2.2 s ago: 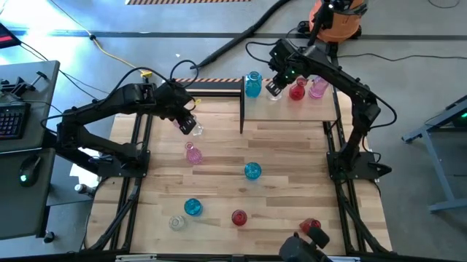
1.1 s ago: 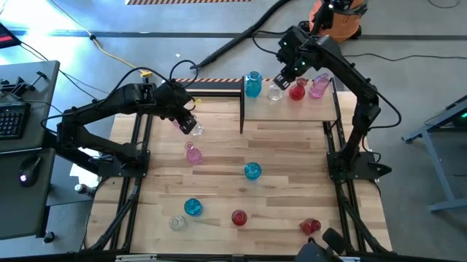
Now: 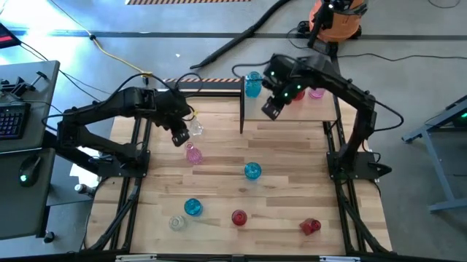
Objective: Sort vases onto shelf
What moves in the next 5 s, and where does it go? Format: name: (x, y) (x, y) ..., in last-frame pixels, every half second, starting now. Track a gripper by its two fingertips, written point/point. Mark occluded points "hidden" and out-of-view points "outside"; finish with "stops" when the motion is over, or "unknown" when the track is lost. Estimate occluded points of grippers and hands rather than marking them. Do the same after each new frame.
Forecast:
robot's left gripper: (186, 126)/(188, 131) (187, 136)/(188, 141) (187, 145)/(188, 150) (186, 151)/(187, 156) (185, 154)/(186, 160) (185, 157)/(185, 163) (185, 157)/(185, 163) (185, 157)/(185, 163) (185, 156)/(185, 162) (186, 153)/(186, 159) (186, 151)/(187, 157)
robot's right gripper: (269, 109)/(271, 107) (263, 132)/(265, 129) (261, 149)/(263, 145) (255, 159)/(257, 155) (252, 166)/(254, 163) (251, 166)/(253, 163) (251, 167)/(253, 163) (251, 165)/(254, 162) (266, 160)/(268, 156) (283, 160)/(286, 158) (268, 167)/(270, 166)

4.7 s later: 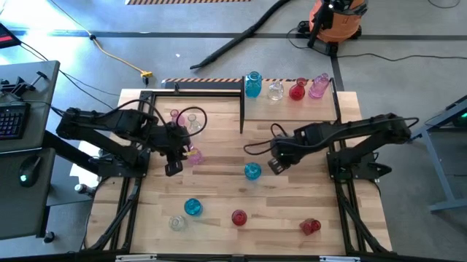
round blue glass vase: (252, 171) (252, 171) (252, 171) (252, 171) (252, 171) (253, 171) (253, 172) (252, 168) (250, 152) (252, 129) (254, 118)
robot's right gripper: (280, 164)/(283, 162) (265, 166)/(268, 165) (259, 169)/(261, 168) (255, 170)/(258, 169) (254, 169)/(257, 168) (255, 170)/(256, 169) (255, 170)/(255, 170) (253, 167)/(253, 167) (252, 151)/(252, 151) (255, 128)/(255, 128) (262, 107)/(262, 107)

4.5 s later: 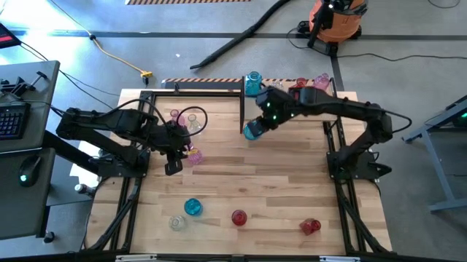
round blue glass vase: (252, 129) (254, 118) (255, 108) (255, 101) stops
robot's left gripper: (186, 150)/(187, 156) (187, 147)/(188, 153) (189, 135)/(191, 140) (190, 129)/(192, 134) stops
robot's right gripper: (255, 128)/(255, 128) (262, 107)/(262, 107) (260, 99)/(260, 99) (259, 98)/(259, 98) (258, 98)/(258, 98) (258, 97)/(258, 97) (256, 95)/(259, 94) (259, 87)/(261, 87) (264, 104)/(266, 103) (261, 106)/(264, 105) (257, 109)/(260, 108)

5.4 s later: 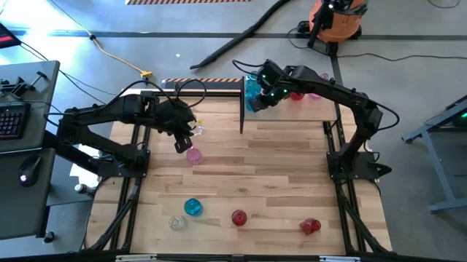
robot's right gripper: (257, 106)/(260, 105) (255, 110)/(257, 109) (249, 111)/(251, 110) (252, 108)/(255, 107) (253, 106)/(256, 105) (247, 110)/(249, 110) (238, 104)/(241, 103) (245, 95)/(247, 95) stops

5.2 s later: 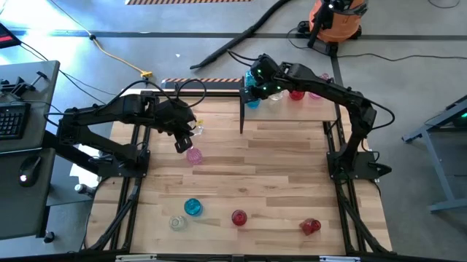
robot's left gripper: (191, 128)/(193, 133) (191, 128)/(193, 133) (191, 128)/(193, 133) (189, 138)/(190, 143) (182, 143)/(183, 149) (183, 146)/(183, 152) (189, 146)/(188, 151) (190, 145)/(189, 150) (192, 145)/(191, 149) (191, 146)/(191, 147) (191, 148)/(191, 149)
robot's right gripper: (247, 96)/(250, 96) (247, 97)/(250, 96) (246, 107)/(248, 107) (248, 134)/(251, 132) (250, 153)/(252, 151) stops

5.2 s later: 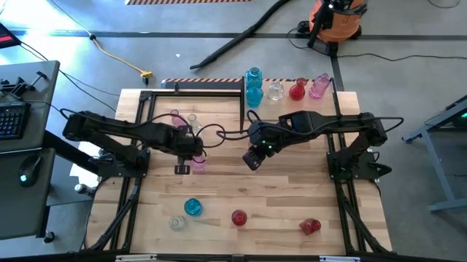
round pink glass vase: (197, 160) (206, 159) (214, 158) (219, 161) (225, 161) (230, 161) (231, 161) (231, 162) (231, 162) (231, 161) (231, 156)
robot's left gripper: (193, 151)/(193, 152) (199, 149)/(199, 151) (206, 145)/(206, 146) (208, 151)/(208, 153) (213, 152)/(213, 153) (214, 150)/(214, 151) (215, 150)/(215, 151) (215, 150)/(215, 151) (215, 148)/(215, 154) (213, 146)/(213, 153) (207, 145)/(207, 151)
robot's right gripper: (249, 157)/(253, 153) (246, 156)/(253, 147) (228, 151)/(232, 139) (217, 154)/(221, 141) (213, 158)/(216, 146) (214, 159)/(217, 149) (216, 155)/(216, 152) (216, 155)/(216, 152) (215, 155)/(216, 152) (218, 156)/(219, 153) (220, 153)/(221, 150)

